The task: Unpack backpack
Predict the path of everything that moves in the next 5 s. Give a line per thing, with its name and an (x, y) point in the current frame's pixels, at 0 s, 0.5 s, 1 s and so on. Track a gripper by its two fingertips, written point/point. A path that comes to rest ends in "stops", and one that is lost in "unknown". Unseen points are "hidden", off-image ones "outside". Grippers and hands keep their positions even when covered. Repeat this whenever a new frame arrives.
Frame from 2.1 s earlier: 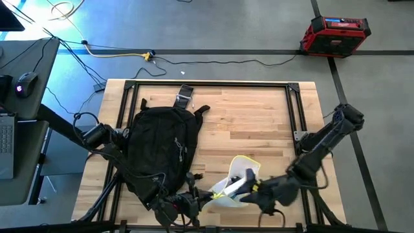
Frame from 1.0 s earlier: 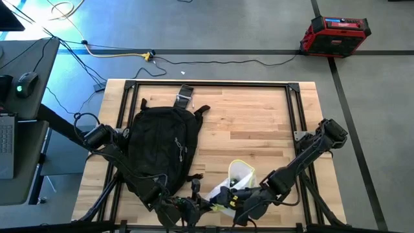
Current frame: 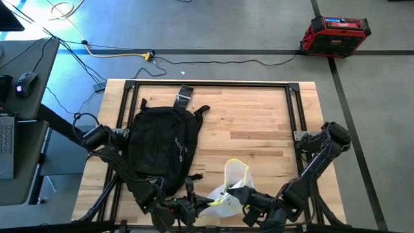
white mesh pouch with yellow zipper: (231, 192) (226, 200) (229, 198) (231, 197) stops
left gripper: (214, 200)/(213, 203) (207, 206)/(206, 209) (210, 204)/(210, 207) (213, 203)/(213, 206) (216, 199)/(215, 202) (214, 197)/(214, 200) stops
right gripper: (226, 190)/(227, 192) (238, 184)/(239, 186) (229, 193)/(230, 195) (220, 202)/(221, 204) (214, 206)/(215, 209) (211, 196)/(216, 203) (217, 197)/(220, 200) (220, 198)/(222, 201) (237, 203)/(239, 212) (229, 210)/(231, 213) (213, 203)/(218, 214)

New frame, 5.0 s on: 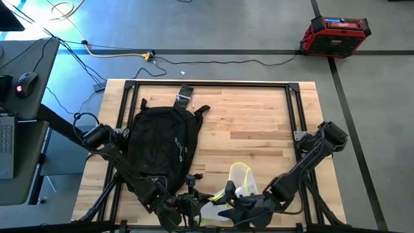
white mesh pouch with yellow zipper: (232, 196) (232, 196) (232, 196) (232, 196) (232, 196) (231, 197) (228, 198) (225, 200) (222, 197) (218, 198) (214, 204)
left gripper: (214, 195)/(213, 198) (213, 196)/(213, 199) (213, 196)/(213, 199) (214, 195)/(213, 198) (214, 195)/(213, 197) (213, 196)/(213, 199) (211, 200)/(211, 203) (203, 202)/(203, 205) (195, 203)/(194, 205) (188, 204)/(188, 206) (182, 206)/(182, 208)
right gripper: (213, 203)/(218, 214) (218, 208)/(222, 216) (217, 204)/(222, 214) (217, 201)/(220, 212) (217, 202)/(218, 211) (222, 199)/(223, 205) (234, 188)/(235, 191) (250, 180)/(251, 182) (263, 179)/(264, 181) (269, 182)/(269, 184) (270, 186)/(270, 188)

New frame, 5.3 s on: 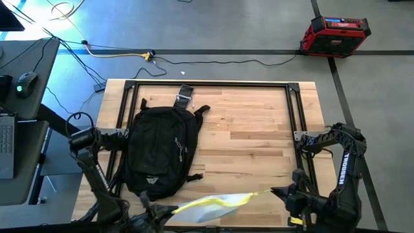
white mesh pouch with yellow zipper: (212, 207) (228, 192) (235, 171) (239, 171) (240, 171) (240, 171) (240, 171) (240, 171) (248, 174) (255, 176) (256, 176)
black backpack: (161, 152) (161, 152) (161, 152) (161, 152) (161, 152) (162, 152) (168, 149) (173, 146) (187, 147) (193, 142) (191, 139)
left gripper: (179, 207)/(178, 210) (207, 177)/(207, 180) (222, 151)/(223, 154) (221, 151)/(226, 158) (193, 166)/(201, 171) (171, 181)/(182, 181) (175, 175)/(182, 175) (178, 168)/(182, 169) (192, 153)/(195, 155) (197, 145)/(200, 147) (197, 145)/(200, 147)
right gripper: (270, 188)/(271, 191) (266, 169)/(267, 171) (262, 155)/(264, 157) (264, 159)/(270, 162) (259, 176)/(264, 186) (251, 188)/(253, 201) (251, 188)/(253, 201) (251, 188)/(253, 201) (252, 188)/(255, 200) (249, 180)/(253, 191) (239, 172)/(243, 181)

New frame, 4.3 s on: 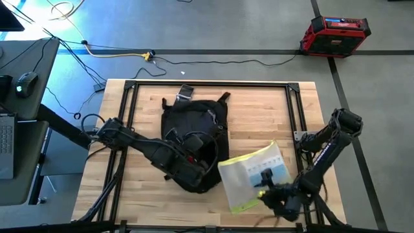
white mesh pouch with yellow zipper: (255, 176) (256, 176) (256, 176) (261, 173) (248, 175) (237, 180) (233, 171) (235, 161) stops
black backpack: (195, 144) (191, 139) (190, 139) (190, 139) (197, 144) (199, 146) (192, 160) (185, 176) stops
left gripper: (197, 146)/(200, 148) (197, 144)/(200, 146) (197, 145)/(200, 147) (197, 146)/(200, 148) (207, 153)/(210, 155) (212, 159)/(215, 161) (210, 169)/(213, 171) (209, 175)/(212, 177) stops
right gripper: (254, 186)/(257, 197) (243, 170)/(246, 182) (234, 173)/(237, 179) (238, 175)/(240, 179) (240, 174)/(241, 176) (222, 169)/(223, 171) (209, 160)/(210, 163) (205, 164)/(208, 169) (221, 170)/(225, 179) (246, 157)/(249, 170) (214, 157)/(218, 172)

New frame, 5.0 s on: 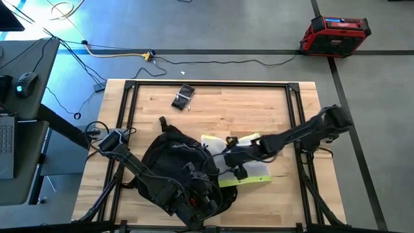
white mesh pouch with yellow zipper: (235, 161) (239, 162) (240, 169) (240, 177) (237, 183) (228, 181) (224, 181) (232, 183) (230, 197) (224, 201) (219, 197)
black backpack: (185, 173) (185, 173) (186, 171) (187, 168) (182, 159) (180, 157) (182, 166) (186, 164) (197, 163) (197, 164) (195, 166)
left gripper: (207, 176)/(210, 178) (207, 176)/(210, 178) (208, 171)/(210, 173) (209, 169)/(211, 171) (212, 174)/(214, 176) (211, 184)/(213, 186) (215, 185)/(217, 187) stops
right gripper: (214, 157)/(218, 172) (212, 162)/(215, 167) (225, 169)/(227, 173) (230, 175)/(232, 179) (207, 175)/(209, 178) (201, 166)/(203, 169) (192, 158)/(194, 161) (195, 155)/(197, 159) (223, 169)/(226, 179) (239, 185)/(243, 197) (221, 191)/(223, 200)

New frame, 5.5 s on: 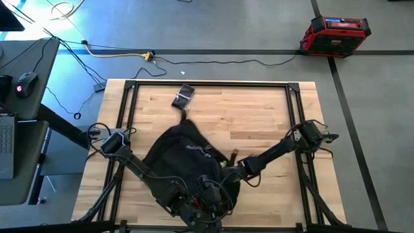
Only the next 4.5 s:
white mesh pouch with yellow zipper: (207, 186) (203, 186) (204, 184) (201, 180) (200, 174) (200, 170) (204, 167) (210, 170) (212, 165) (212, 160)
black backpack: (191, 170) (186, 178) (186, 178) (185, 176) (185, 173) (188, 171) (191, 172) (196, 175) (198, 170) (199, 164)
left gripper: (216, 188)/(219, 190) (213, 189)/(215, 191) (210, 188)/(213, 190) (209, 188)/(212, 190) (208, 188)/(211, 190) (206, 195)/(208, 197) (208, 206)/(211, 208) (211, 218)/(213, 221) (215, 208)/(217, 210) (217, 188)/(219, 190)
right gripper: (203, 184)/(206, 190) (204, 191)/(207, 197) (213, 192)/(215, 198) (211, 189)/(214, 194) (213, 179)/(216, 183) (221, 164)/(224, 168) (232, 149)/(235, 152) (243, 140)/(245, 142) (248, 136)/(249, 139) (247, 142)/(248, 145)

